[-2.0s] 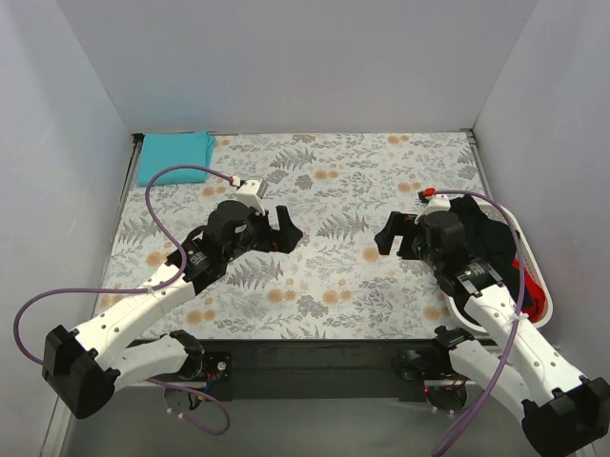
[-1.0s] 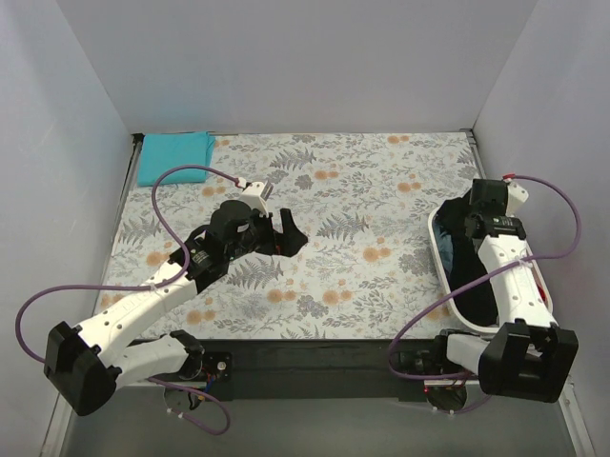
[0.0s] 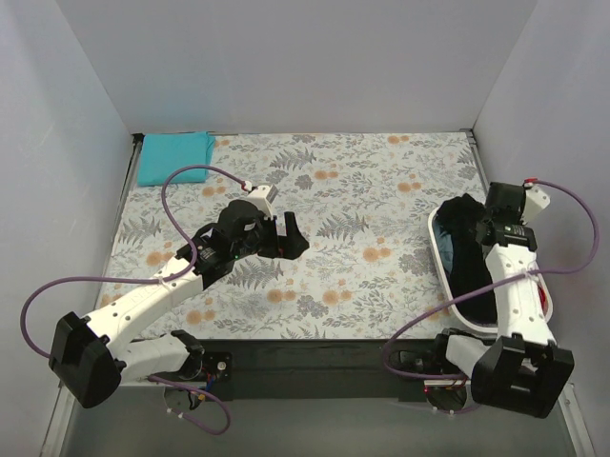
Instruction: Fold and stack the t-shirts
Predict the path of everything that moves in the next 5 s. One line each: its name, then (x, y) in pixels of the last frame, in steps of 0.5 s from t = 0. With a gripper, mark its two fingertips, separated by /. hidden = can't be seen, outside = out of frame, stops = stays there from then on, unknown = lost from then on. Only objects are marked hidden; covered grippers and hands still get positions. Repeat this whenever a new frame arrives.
black t-shirt: (482, 253) (438, 188) (332, 158) (314, 236) (314, 236) (312, 236) (309, 231) (293, 170) (290, 219) (290, 229) (290, 229)
robot's left gripper: (280, 240)/(309, 244) (271, 238)/(302, 237) (248, 220)/(279, 210) (258, 244)/(282, 234) (274, 277)/(292, 268) (285, 280)/(289, 278) (275, 260)/(276, 259) (223, 111)/(224, 109) (206, 227)/(224, 211) (211, 215)/(224, 201) (216, 204)/(229, 192)
robot's right gripper: (487, 233)/(487, 233) (440, 140)/(440, 140) (327, 97)/(327, 97) (384, 211)/(399, 215) (356, 215)/(370, 216) (316, 199)/(330, 197) (328, 201)/(328, 201) (359, 101)/(359, 101) (366, 225)/(381, 227) (358, 197)/(375, 198) (340, 189)/(355, 189)

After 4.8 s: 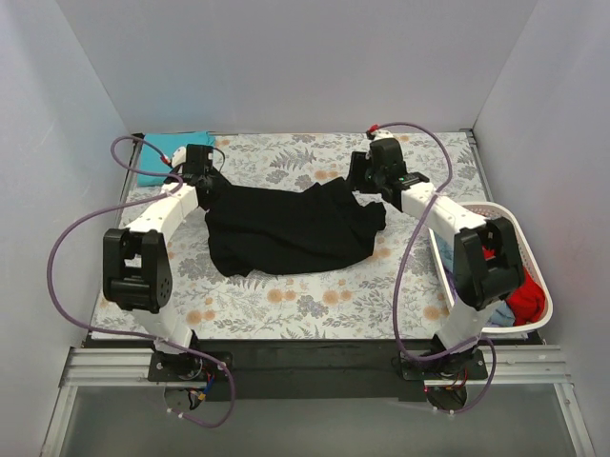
black t-shirt: (290, 229) (290, 229) (290, 229) (290, 229) (318, 199) (346, 180) (348, 196) (347, 218) (346, 235) stops
robot's left gripper: (214, 200)/(225, 189) (216, 197)/(230, 186) (215, 189)/(229, 181) (221, 184)/(222, 183) (198, 145)/(199, 144) (217, 162)/(227, 153) (264, 184)/(278, 175) (292, 176)/(307, 169) (319, 184)/(336, 183) (329, 174)/(347, 173) (345, 185)/(351, 185)
robot's right gripper: (346, 182)/(363, 183) (337, 185)/(352, 185) (335, 180)/(347, 179) (342, 181)/(342, 181) (377, 126)/(377, 126) (378, 136)/(378, 136) (396, 133)/(396, 133) (406, 207)/(406, 207) (411, 229)/(411, 229) (408, 235)/(408, 235) (406, 236)/(406, 236)

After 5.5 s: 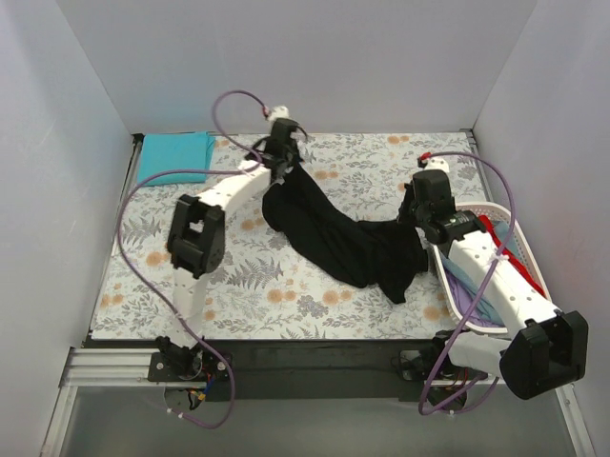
black t-shirt: (343, 236) (322, 189) (320, 198) (303, 155) (286, 172) (278, 195) (278, 196) (278, 197) (280, 199) stops
robot's left gripper: (293, 156)/(294, 156) (212, 117)/(214, 116) (193, 131)/(195, 130) (209, 99)/(210, 98) (212, 185)/(214, 184) (229, 258)/(230, 257) (228, 254)/(229, 252) (227, 250)/(228, 249) (223, 256)/(224, 255) (224, 272)/(224, 271) (223, 272)/(224, 270)
robot's right gripper: (403, 210)/(403, 210) (415, 164)/(415, 164) (431, 132)/(431, 132) (385, 103)/(385, 103) (383, 168)/(397, 170) (372, 232)/(385, 236) (362, 213)/(372, 217) (364, 220)/(364, 220) (391, 238)/(391, 238) (338, 205)/(344, 205) (317, 203)/(324, 202)

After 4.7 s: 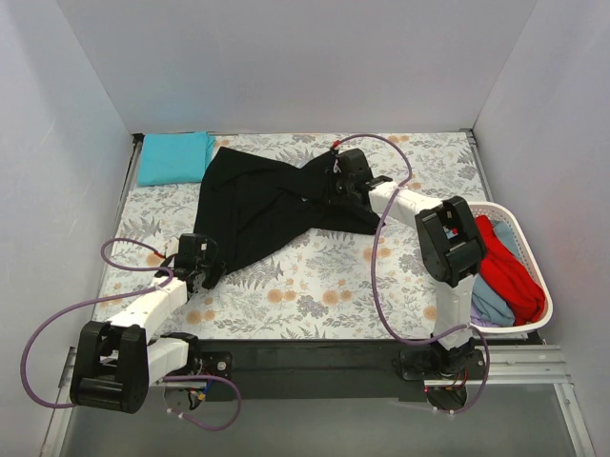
black t-shirt: (280, 202) (280, 202) (286, 211) (288, 212) (288, 212) (288, 212) (290, 213) (296, 214) (302, 216) stops
robot's left gripper: (223, 272)/(224, 270) (223, 271)/(224, 270) (223, 271)/(224, 270) (224, 270)/(224, 269) (223, 271)/(224, 270) (223, 271)/(224, 270) (224, 270)/(226, 267) (210, 270)/(214, 262) (211, 291)/(217, 280) (220, 295)/(226, 284) (218, 291)/(223, 284)
robot's right gripper: (324, 198)/(331, 197) (315, 210)/(322, 208) (333, 241)/(338, 239) (329, 253)/(336, 251) (380, 248)/(392, 249) (376, 256)/(390, 258) (394, 235)/(394, 235) (410, 209)/(410, 209) (408, 212)/(408, 212) (404, 210)/(404, 210) (402, 211)/(402, 211)

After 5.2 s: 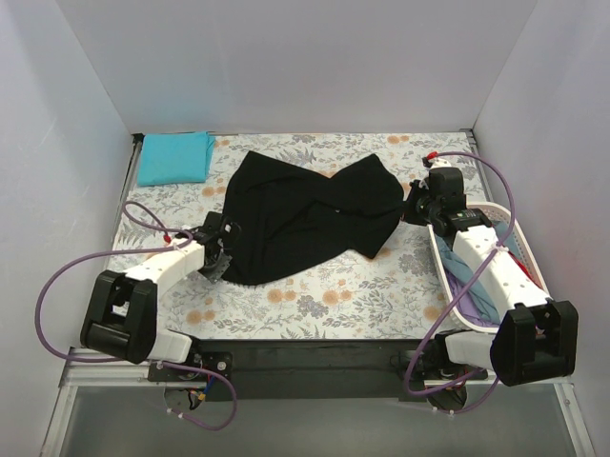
black t-shirt: (303, 216) (312, 186) (316, 185) (310, 183) (298, 125) (296, 106) (305, 187) (311, 198) (324, 215) (304, 177) (307, 88)
robot's left gripper: (218, 275)/(220, 274) (182, 172)/(183, 170) (141, 121)/(142, 119) (198, 106)/(200, 104) (162, 22)/(162, 20) (173, 91)/(173, 90) (203, 217)/(203, 215) (168, 177)/(168, 175) (131, 114)/(132, 112) (160, 82)/(161, 81) (163, 30)/(164, 29)
robot's right gripper: (400, 211)/(400, 211) (426, 137)/(426, 137) (488, 95)/(488, 95) (414, 84)/(414, 84) (422, 22)/(422, 22) (414, 103)/(414, 103) (392, 233)/(392, 233) (434, 186)/(434, 186) (510, 119)/(510, 119) (420, 52)/(420, 52) outside

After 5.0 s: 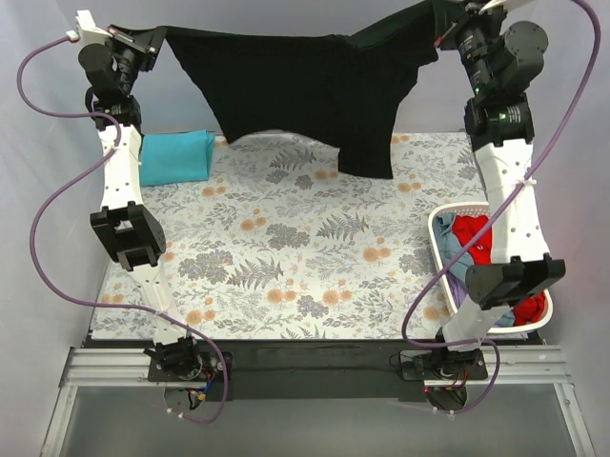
black t-shirt: (307, 88) (312, 137) (311, 181) (304, 202) (302, 207) (303, 208) (305, 210) (311, 214) stops
robot's left gripper: (163, 30)/(164, 29) (196, 138)/(196, 136) (203, 211)/(203, 210) (192, 240)/(193, 238) (193, 237)/(194, 235) (193, 232)/(193, 230) (191, 234)/(192, 232) (186, 241)/(186, 239) (188, 250)/(189, 248) stops
robot's right gripper: outside (414, 147)/(414, 147) (394, 245)/(394, 245) (370, 288)/(370, 288) (378, 253)/(397, 259) (386, 240)/(398, 244) (395, 251)/(395, 251) (407, 261)/(407, 261) (393, 267)/(405, 269) (334, 289)/(342, 286) (324, 296)/(333, 292)

